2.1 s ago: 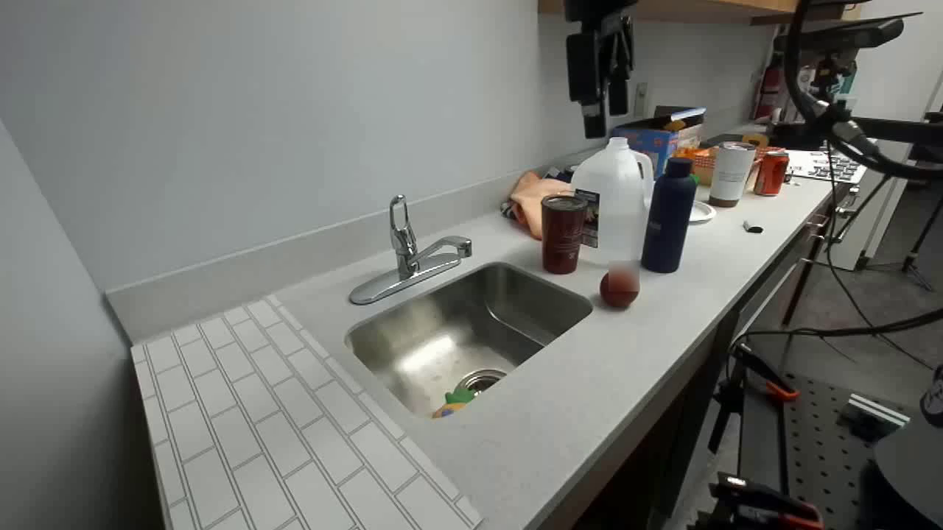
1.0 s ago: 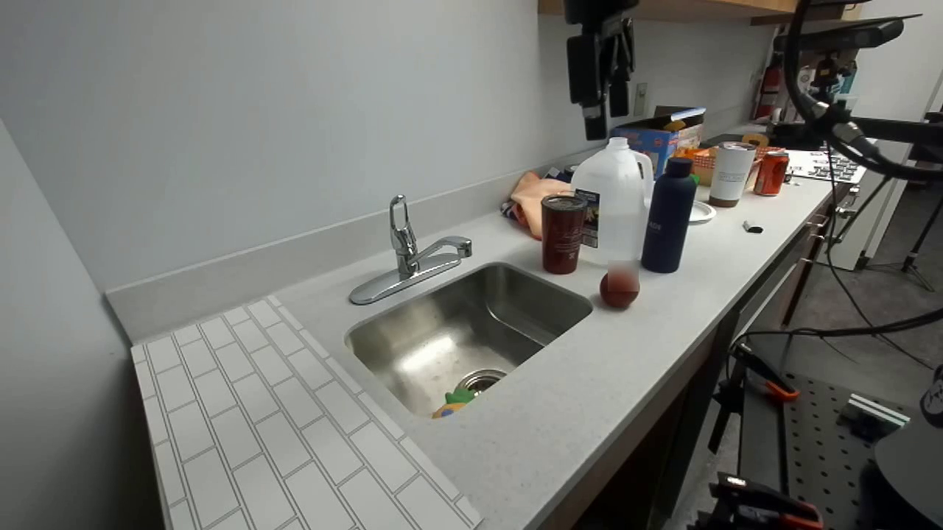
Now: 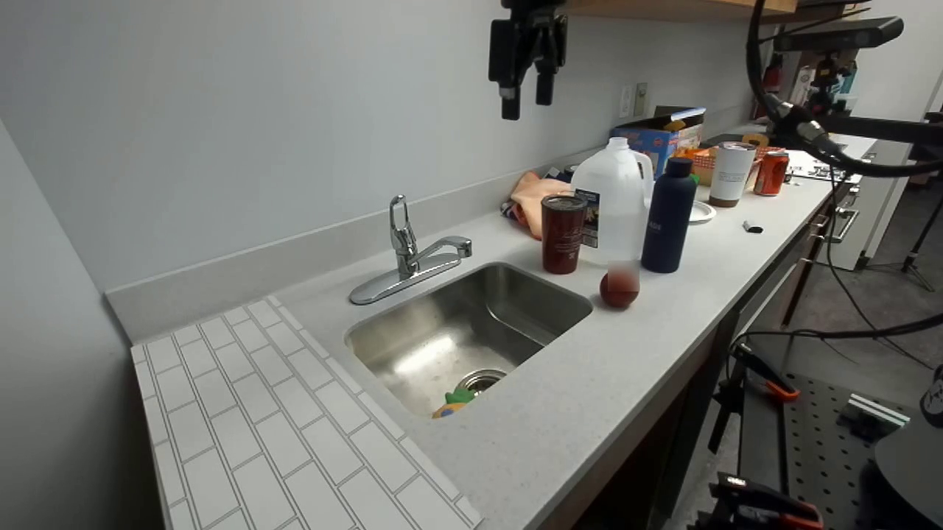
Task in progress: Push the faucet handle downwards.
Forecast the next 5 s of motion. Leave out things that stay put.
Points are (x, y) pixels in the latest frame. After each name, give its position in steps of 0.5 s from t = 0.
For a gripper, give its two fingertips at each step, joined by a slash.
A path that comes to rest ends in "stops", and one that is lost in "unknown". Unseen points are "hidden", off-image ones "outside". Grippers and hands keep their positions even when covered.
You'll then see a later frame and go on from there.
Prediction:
gripper: (543, 104)/(513, 118) (478, 113)/(441, 124) (439, 134)/(398, 143) (429, 152)/(389, 164) (429, 153)/(389, 165) (438, 180)/(401, 194) (425, 181)/(388, 195) (430, 193)/(394, 207) (441, 204)/(407, 220) (457, 220)/(424, 237) (464, 220)/(431, 239)

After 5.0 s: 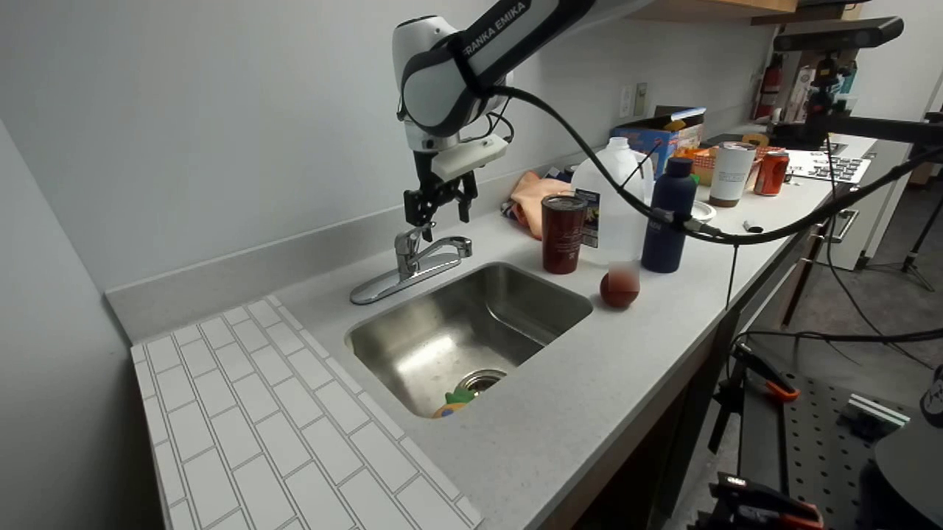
gripper: (464, 220)/(431, 239) (456, 213)/(421, 228) (447, 196)/(410, 209) (454, 179)/(416, 190) (472, 184)/(432, 197) (493, 183)/(454, 196) (503, 173)/(463, 185) (514, 170)/(473, 181) stops

